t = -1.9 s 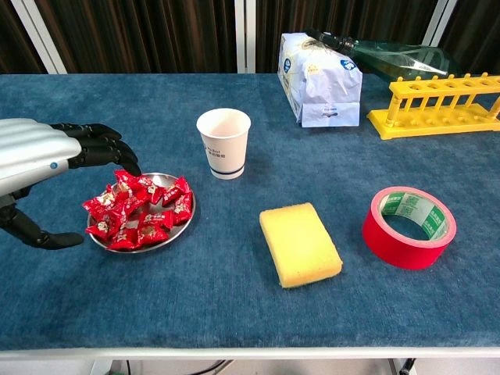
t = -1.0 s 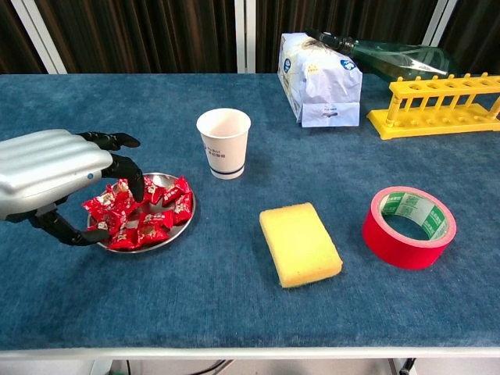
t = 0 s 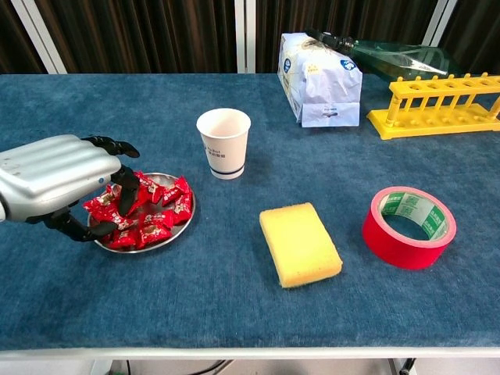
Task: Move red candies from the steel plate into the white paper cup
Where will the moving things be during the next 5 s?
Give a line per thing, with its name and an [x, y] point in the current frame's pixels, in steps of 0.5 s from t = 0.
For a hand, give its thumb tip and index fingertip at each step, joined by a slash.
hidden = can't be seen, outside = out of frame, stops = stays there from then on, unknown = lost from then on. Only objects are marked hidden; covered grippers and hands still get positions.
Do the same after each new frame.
red wrapped candy: [116, 217] [118, 196] [150, 126] [204, 105] hidden hidden hidden hidden hidden hidden hidden
red wrapped candy: [101, 203] [101, 203] [101, 203] [101, 203] [101, 203] [101, 203] [102, 203] [104, 202] [112, 202] [113, 204] [116, 202]
red wrapped candy: [134, 201] [134, 201] [134, 201] [134, 201] [134, 201] [134, 201] [134, 201] [134, 201] [141, 205] [144, 206] [146, 207]
red wrapped candy: [103, 227] [105, 226] [105, 226] [105, 226] [105, 226] [105, 226] [105, 226] [105, 226] [108, 227] [110, 227] [113, 225]
silver and black robot hand: [116, 225]/[123, 214] [123, 203]/[124, 193] [155, 134]/[155, 121] [205, 112]/[208, 95] [185, 111]/[203, 68] [140, 147]/[169, 95] [87, 208]/[116, 167] [92, 210]/[109, 187] [102, 218]/[119, 192] [107, 215]/[119, 196] [114, 211]/[121, 194]

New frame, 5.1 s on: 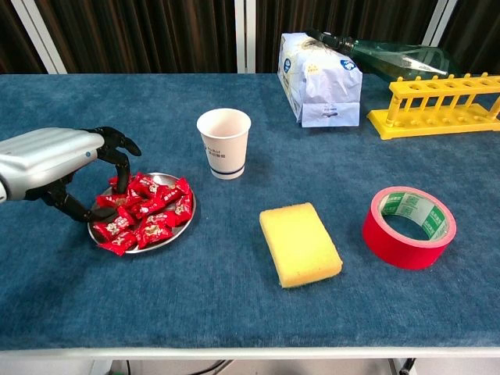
red wrapped candy: [116, 201] [139, 132] [214, 112] [222, 137] [222, 137] [222, 137] [222, 137] [222, 137] [222, 137] [222, 137] hidden
red wrapped candy: [146, 207] [145, 207] [145, 207] [145, 207] [145, 207] [145, 207] [146, 207] [144, 191] [159, 125] [210, 110] [223, 131]
silver and black robot hand: [115, 210]/[121, 193] [138, 141]/[143, 123] [214, 120]/[217, 105] [202, 110]/[227, 69] [132, 195]/[154, 162] [130, 220]/[145, 195] [137, 221]/[148, 200] [139, 200]/[146, 185] [156, 133]/[161, 119] [203, 111]/[210, 89] [174, 141]/[193, 93]

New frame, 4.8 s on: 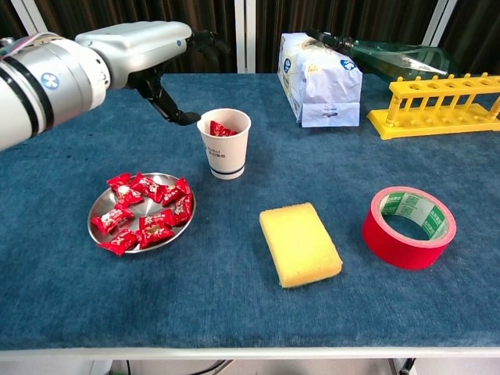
red wrapped candy: [112, 219] [112, 219] [112, 219] [112, 219] [111, 219] [116, 200] [155, 140] [196, 100] [223, 128] stops
silver and black robot hand: [199, 116]/[218, 64] [135, 177]/[156, 137] [101, 221]/[122, 188] [108, 232]/[124, 203] [110, 230]/[119, 208] [119, 212]/[122, 192] [158, 151]/[160, 132] [198, 111]/[200, 92] [206, 114]/[219, 62] [153, 178]/[168, 136] [123, 230]/[139, 196]

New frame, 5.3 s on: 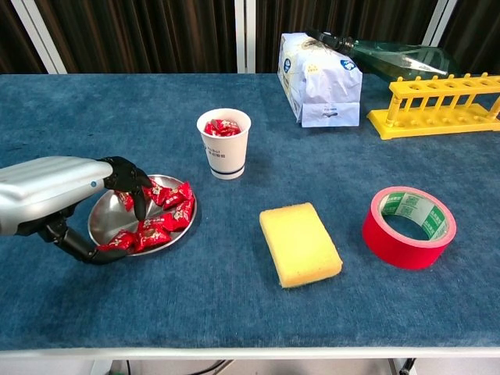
red wrapped candy: [118, 243] [116, 238] [116, 230] [117, 229] [135, 172] [167, 121] [210, 128] [219, 130] stops
silver and black robot hand: [127, 252]/[141, 219] [125, 247]/[134, 221] [119, 241]/[121, 221] [114, 234]/[115, 221] [129, 175]/[130, 166] [157, 122]/[160, 102] [186, 122]/[202, 76] [151, 153]/[170, 116] [115, 206]/[135, 175] [121, 211]/[141, 185] [119, 208]/[133, 188]

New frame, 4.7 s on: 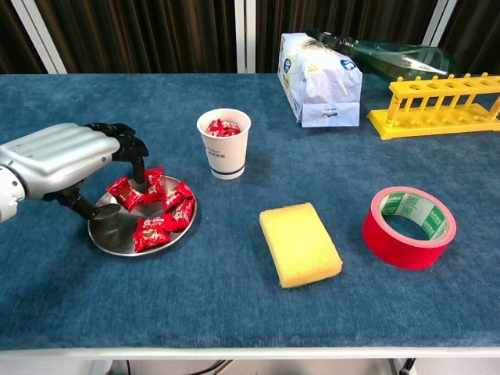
red wrapped candy: [125, 193] [120, 198] [131, 155] [167, 111] [205, 113] [208, 120] stops
red wrapped candy: [155, 224] [155, 224] [155, 224] [155, 224] [155, 224] [155, 224] [155, 224] [155, 224] [155, 223] [151, 220] [144, 220]
red wrapped candy: [152, 238] [152, 238] [152, 238] [152, 238] [152, 238] [152, 238] [152, 238] [154, 239] [155, 237] [159, 234] [158, 230]
silver and black robot hand: [120, 207]/[140, 183] [118, 208]/[129, 191] [132, 164]/[140, 147] [169, 120]/[175, 103] [203, 116]/[217, 95] [163, 147]/[182, 126] [135, 195]/[156, 169] [141, 230]/[162, 202] [143, 241]/[165, 208] [139, 248]/[162, 214] [138, 233]/[153, 211]

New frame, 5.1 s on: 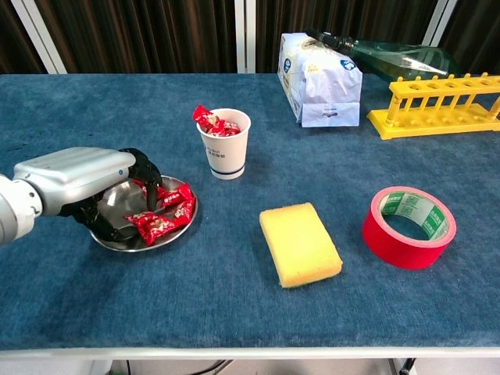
red wrapped candy: [143, 220] [144, 213] [135, 199] [158, 127] [201, 112] [223, 113] [235, 123] [241, 127] stops
silver and black robot hand: [137, 230]/[152, 210] [143, 223]/[151, 209] [137, 206]/[141, 195] [161, 135]/[164, 124] [203, 120]/[206, 107] [219, 118]/[229, 101] [197, 116]/[213, 95] [159, 163]/[175, 143] [140, 222]/[156, 202] [146, 238]/[164, 215] [146, 238]/[160, 218]

